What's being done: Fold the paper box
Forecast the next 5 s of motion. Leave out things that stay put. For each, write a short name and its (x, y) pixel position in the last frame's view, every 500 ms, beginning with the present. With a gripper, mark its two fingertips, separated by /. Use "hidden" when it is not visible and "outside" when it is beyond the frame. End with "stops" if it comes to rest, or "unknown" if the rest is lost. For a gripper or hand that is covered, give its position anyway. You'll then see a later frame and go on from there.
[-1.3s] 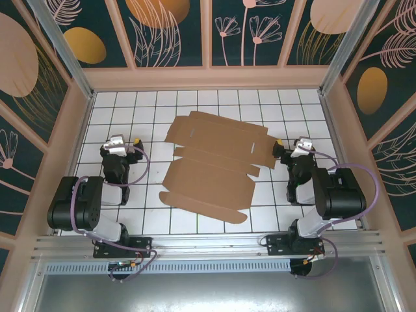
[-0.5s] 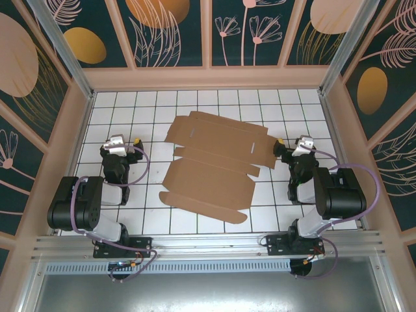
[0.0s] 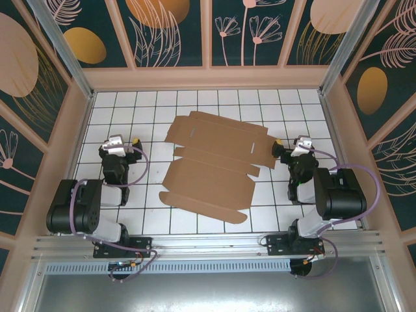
brown cardboard box blank: (215, 164) (215, 164) (215, 164) (215, 164) (215, 163) (215, 162) (215, 162) (214, 160) (213, 155) (213, 152) (212, 151)
robot's left gripper: (110, 142)/(134, 139) (148, 105)/(172, 107) (174, 144)/(186, 139) (177, 157)/(178, 156) stops
robot's right gripper: (280, 139)/(302, 142) (248, 101)/(272, 102) (251, 136)/(265, 147) (255, 156)/(261, 174) (263, 146)/(265, 163) (266, 146)/(265, 158) (264, 154)/(266, 168) (261, 145)/(262, 160) (268, 134)/(267, 148) (262, 130)/(261, 140) (260, 130)/(260, 138)

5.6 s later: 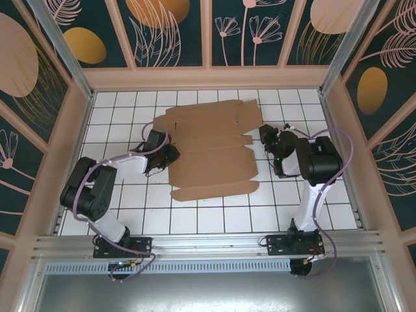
brown cardboard box blank: (211, 148) (227, 124) (247, 10) (229, 136) (228, 141) (223, 143) (217, 145) (212, 146) (212, 146) (204, 148) (196, 149)
robot's left gripper: (172, 157)/(176, 154) (147, 132)/(158, 126) (130, 135)/(142, 127) (114, 128)/(126, 119) (189, 116)/(189, 116) (214, 134)/(214, 134) (213, 126)/(213, 126) (204, 124)/(204, 124) (191, 151)/(191, 151) (178, 142)/(178, 142) (188, 133)/(188, 133)
robot's right gripper: (260, 125)/(260, 125) (273, 88)/(273, 88) (248, 31)/(249, 31) (179, 153)/(191, 145) (234, 109)/(237, 110) (254, 142)/(255, 142) (225, 162)/(227, 162) (234, 134)/(239, 135) (253, 140)/(257, 141) (228, 164)/(233, 164) (226, 129)/(242, 133)

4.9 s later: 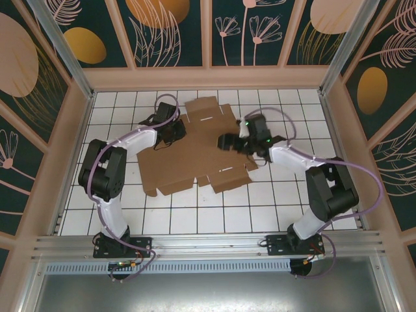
brown cardboard box blank: (196, 149) (196, 149) (196, 149) (195, 148) (196, 147) (197, 143) (197, 142) (196, 143) (197, 144) (196, 147) (202, 142)
robot's left gripper: (182, 133)/(182, 133) (196, 141)/(196, 141) (196, 144)/(196, 143) (195, 143)/(195, 143) (195, 143)/(195, 143) (186, 137)/(186, 137) (178, 150)/(178, 150) (178, 151)/(178, 150) (180, 151)/(180, 151) stops
robot's right gripper: (219, 144)/(234, 147) (231, 133)/(248, 135) (226, 135)/(242, 136) (231, 137)/(240, 140) (236, 141)/(237, 141) (242, 134)/(242, 134) (235, 134)/(235, 133) (235, 135)/(236, 134) (235, 138)/(239, 137) (236, 139)/(237, 139) (251, 129)/(252, 129)

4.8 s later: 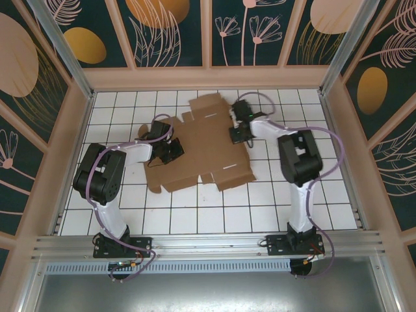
brown cardboard box blank: (197, 145) (210, 138) (222, 131) (222, 135) (213, 138) (211, 138) (212, 137) (213, 135) (226, 132) (233, 131) (233, 131)
robot's left gripper: (182, 153)/(182, 153) (185, 153)/(185, 153) (186, 131)/(186, 131) (190, 144)/(190, 144) (191, 146)/(191, 146) (191, 146)/(191, 146) (192, 146)/(192, 146) (191, 146)/(191, 146) (177, 115)/(180, 111) (192, 124)/(195, 121) (196, 133)/(199, 131)
robot's right gripper: (238, 137)/(239, 137) (244, 123)/(245, 123) (253, 113)/(254, 112) (242, 116)/(243, 115) (220, 125)/(221, 123) (222, 126)/(222, 124) (227, 122)/(227, 120) (223, 121)/(224, 118) (223, 127)/(224, 124) (245, 93)/(261, 87) (266, 115)/(284, 116)

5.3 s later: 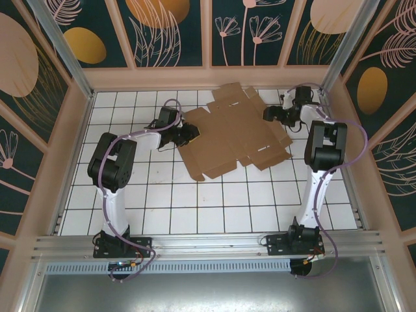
brown cardboard box blank: (233, 131) (218, 135) (204, 140) (206, 137) (208, 135) (206, 136) (204, 138) (202, 140) (193, 145) (196, 149) (198, 161)
robot's left gripper: (196, 136)/(199, 134) (196, 138)/(198, 136) (188, 110)/(192, 106) (190, 100)/(194, 94) (194, 107)/(199, 99) (197, 104)/(200, 98) (200, 101)/(200, 101) (197, 105)/(197, 105) (182, 107)/(182, 107) (183, 112)/(183, 112) (185, 120)/(185, 120)
robot's right gripper: (264, 117)/(279, 120) (263, 122)/(264, 123) (239, 111)/(239, 111) (228, 101)/(228, 101) (223, 106)/(223, 106) (220, 107)/(220, 107) (221, 112)/(221, 112) (212, 126)/(216, 112) (205, 134)/(208, 131) (216, 174)/(217, 174) (221, 171)/(228, 170)

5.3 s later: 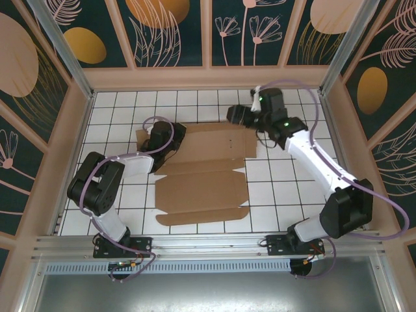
brown cardboard box blank: (200, 170) (196, 160) (197, 154) (199, 154) stops
robot's left gripper: (183, 128)/(184, 127) (179, 121)/(179, 120) (186, 123)/(186, 123) stops
robot's right gripper: (229, 114)/(244, 118) (230, 113)/(246, 117) (229, 120)/(245, 123) (234, 119)/(246, 125) (228, 122)/(238, 129) (226, 125)/(229, 129) (235, 125)/(244, 131) (243, 150)/(249, 152) (247, 145)/(255, 148) (235, 154)/(235, 154) (240, 143)/(244, 144)

